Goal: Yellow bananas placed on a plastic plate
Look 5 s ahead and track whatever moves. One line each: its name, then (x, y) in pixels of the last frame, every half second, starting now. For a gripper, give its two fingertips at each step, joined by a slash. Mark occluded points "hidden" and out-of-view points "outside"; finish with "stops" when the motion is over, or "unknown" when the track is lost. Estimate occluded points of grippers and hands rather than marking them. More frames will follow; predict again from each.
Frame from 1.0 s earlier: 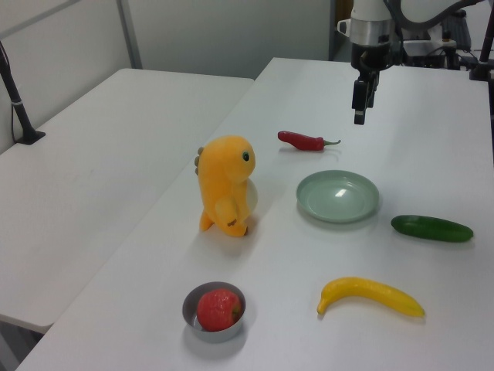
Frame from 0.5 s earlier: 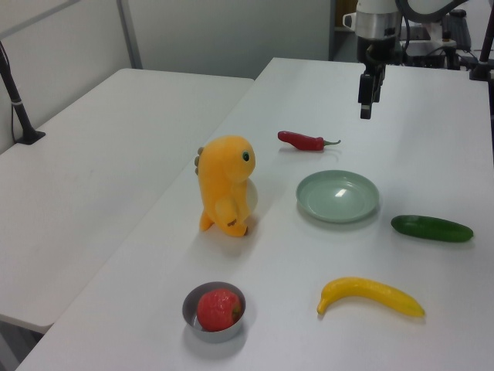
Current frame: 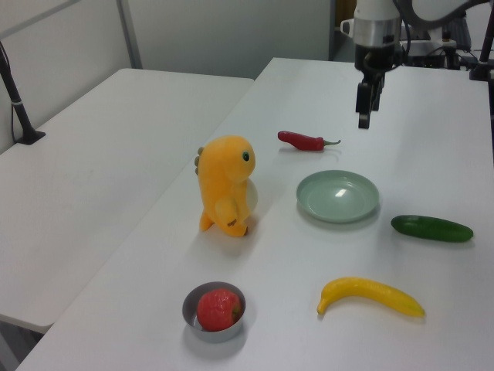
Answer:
yellow banana: (370, 292) (370, 292) (370, 292) (370, 292) (370, 292) (370, 289) (363, 280) (343, 244) (323, 192) (323, 183) (328, 187)
gripper: (373, 112)/(364, 128) (378, 151)/(370, 173) (379, 205)/(372, 230) (383, 248)/(380, 278) (373, 267)/(367, 298) (368, 280)/(366, 294) (364, 280)/(363, 289) (336, 239)/(333, 247) (324, 187)/(319, 194) (326, 175)/(319, 184) (335, 169)/(319, 191)

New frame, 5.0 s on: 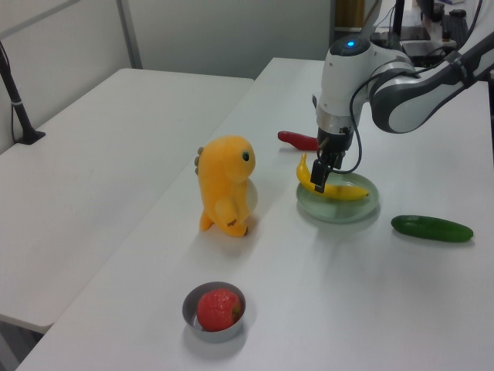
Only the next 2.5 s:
gripper: (335, 169)/(319, 191) (345, 164)/(330, 188) (363, 150)/(350, 172) (370, 133)/(358, 153) (370, 120)/(355, 135) (368, 110)/(352, 123)

